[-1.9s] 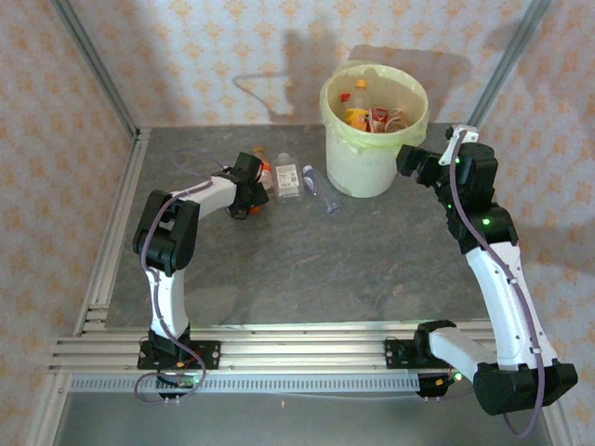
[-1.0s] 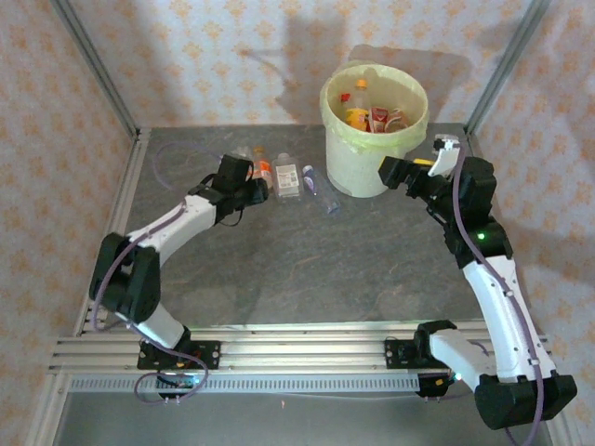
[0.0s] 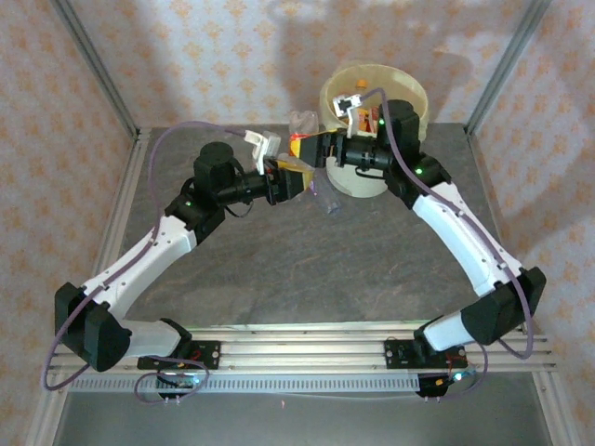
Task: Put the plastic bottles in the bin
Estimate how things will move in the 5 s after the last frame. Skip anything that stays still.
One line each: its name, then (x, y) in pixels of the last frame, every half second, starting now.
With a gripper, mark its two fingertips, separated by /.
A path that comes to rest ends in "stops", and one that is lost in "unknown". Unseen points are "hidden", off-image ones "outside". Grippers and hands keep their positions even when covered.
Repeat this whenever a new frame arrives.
clear bottle with red cap and red label: (304, 151) (307, 152) (314, 144) (350, 104) (350, 85) (341, 100) (339, 104) stops
robot's left gripper: (303, 169)/(311, 174) (309, 170)/(315, 176) (300, 166)/(318, 180) (277, 161)/(303, 171) (256, 167)/(287, 171) (257, 175)/(289, 177) (243, 178)/(276, 174) (237, 184)/(268, 174) (247, 177)/(274, 168) (249, 178)/(267, 172) (248, 186)/(268, 181)
robot's right gripper: (293, 145)/(310, 140) (290, 144)/(300, 142) (298, 135)/(310, 134) (359, 77)/(377, 79) (340, 67)/(362, 69) (334, 67)/(367, 69) (343, 75)/(376, 78) (355, 113)/(389, 113) (365, 135)/(400, 135) (369, 138)/(404, 138) (369, 137)/(404, 139)

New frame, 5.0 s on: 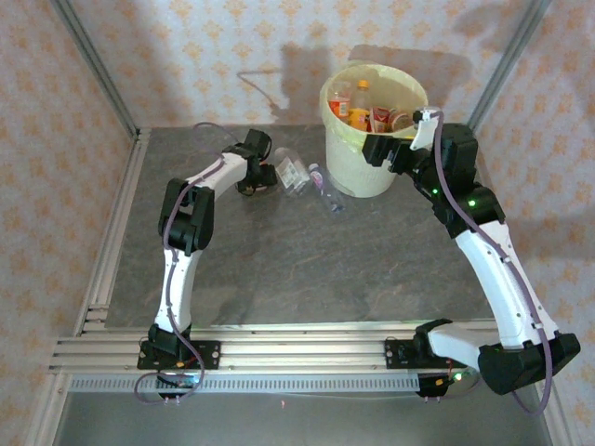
orange-label bottle with amber cap: (258, 170) hidden (260, 149) (300, 143) (310, 147) (310, 148) (312, 143) (333, 127) (377, 96) (401, 92) (392, 114)
robot's left gripper: (248, 185)/(268, 181) (248, 191)/(264, 188) (257, 169)/(274, 166) (301, 166)/(312, 167) (310, 168)/(319, 172) (311, 169)/(320, 173) (311, 164)/(324, 168) (290, 159)/(313, 162) (248, 153)/(278, 152) (238, 160)/(270, 157) (237, 165)/(269, 162)
robot's right gripper: (369, 137)/(404, 139) (367, 142)/(400, 144) (357, 142)/(386, 145) (327, 143)/(346, 147) (310, 132)/(329, 141) (301, 133)/(311, 139) (304, 129)/(313, 134) (318, 118)/(331, 122) (369, 78)/(386, 83) (402, 69)/(420, 73) (384, 84)/(418, 91)

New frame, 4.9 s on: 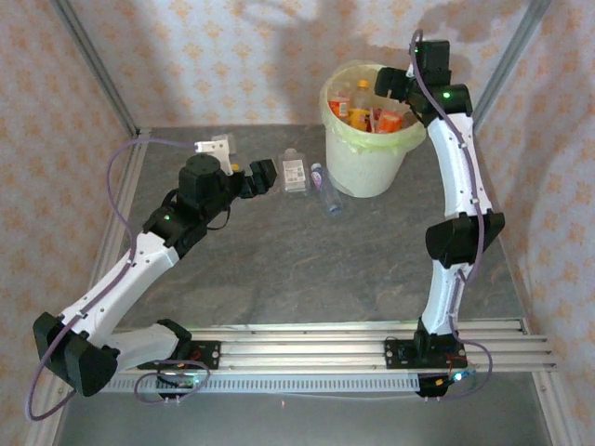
slim clear bottle with purple label: (325, 189) (325, 189) (325, 189) (325, 189) (325, 189) (325, 189) (325, 189) (326, 179) (335, 151) (387, 92) (395, 85)
robot's left gripper: (237, 166)/(270, 162) (242, 168)/(274, 164) (244, 172)/(276, 166) (237, 181)/(268, 170) (234, 188)/(263, 173) (238, 197)/(267, 183) (238, 196)/(268, 183) (239, 196)/(268, 183) (239, 197)/(268, 183) (236, 194)/(265, 180) (234, 197)/(263, 182)
robot's right gripper: (385, 81)/(418, 87) (386, 90)/(421, 97) (381, 99)/(416, 106) (329, 170)/(360, 164) (318, 198)/(350, 191) (315, 201)/(345, 195) (319, 204)/(342, 203) (327, 201)/(342, 199) (343, 176)/(358, 170) (401, 121)/(417, 113) (415, 101)/(431, 85)

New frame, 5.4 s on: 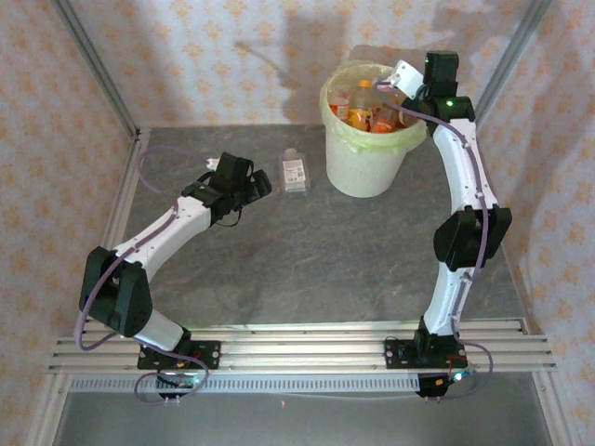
square clear bottle with white label: (294, 173) (294, 173) (294, 173) (294, 173) (294, 173) (294, 173) (294, 173) (294, 173) (291, 179) (294, 175) (306, 167)
slim clear bottle with purple label: (389, 88) (371, 81) (371, 81) (367, 87) (363, 91) hidden hidden hidden hidden hidden hidden
robot's left gripper: (231, 197)/(261, 183) (232, 199)/(262, 185) (234, 202)/(264, 188) (247, 198)/(275, 185) (262, 186)/(290, 175) (277, 183)/(306, 177) (279, 185)/(308, 182) (280, 187)/(304, 187) (277, 193)/(302, 192) (270, 203)/(296, 203) (288, 182)/(315, 191)
robot's right gripper: (415, 98)/(431, 75) (404, 91)/(434, 67) (400, 36)/(437, 40) (377, 57)/(411, 61) (376, 70)/(410, 71) (378, 61)/(413, 60) (386, 45)/(425, 44) (384, 80)/(422, 77) (402, 112)/(441, 115) (391, 144)/(421, 153) (352, 141)/(372, 152)

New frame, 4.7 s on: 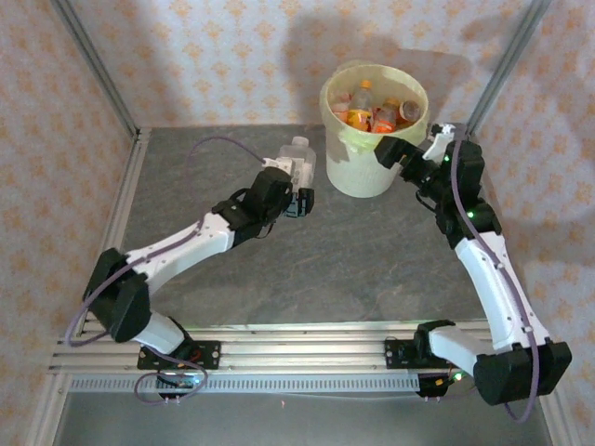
square clear bottle with white label: (297, 170) (312, 167) (323, 166) (329, 157) (335, 147) (390, 77) (388, 93) (383, 112) stops
robot's left gripper: (279, 189)/(307, 193) (296, 183)/(322, 194) (304, 182)/(330, 195) (309, 180)/(335, 193) (307, 175)/(339, 188) (277, 176)/(312, 182) (244, 181)/(280, 179) (240, 183)/(276, 179) (240, 183)/(275, 178) (212, 185)/(247, 174) (149, 204)/(184, 184)
robot's right gripper: (380, 141)/(404, 153) (328, 149)/(348, 156) (317, 160)/(334, 167) (318, 159)/(328, 164) (328, 134)/(340, 139) (387, 60)/(402, 66) (379, 81)/(397, 87) (390, 83)/(414, 91) (385, 101)/(406, 109) (396, 100)/(420, 108) (428, 150)/(464, 164)

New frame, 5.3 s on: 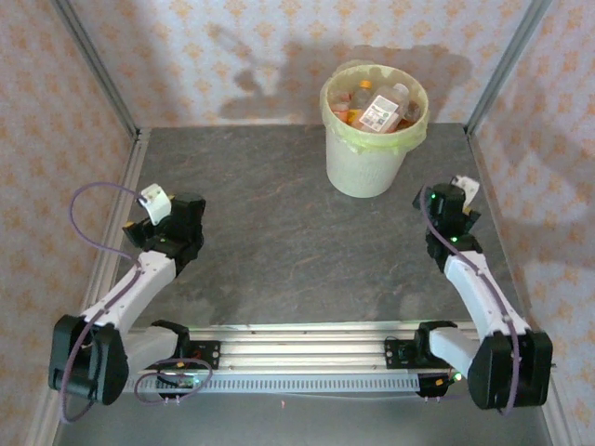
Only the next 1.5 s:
robot's left gripper: (131, 222)/(163, 203) (163, 210)/(195, 202) (170, 213)/(202, 207) (171, 212)/(203, 206)
robot's right gripper: (432, 191)/(464, 208) (411, 204)/(442, 213) (408, 210)/(439, 219) (405, 200)/(436, 209)

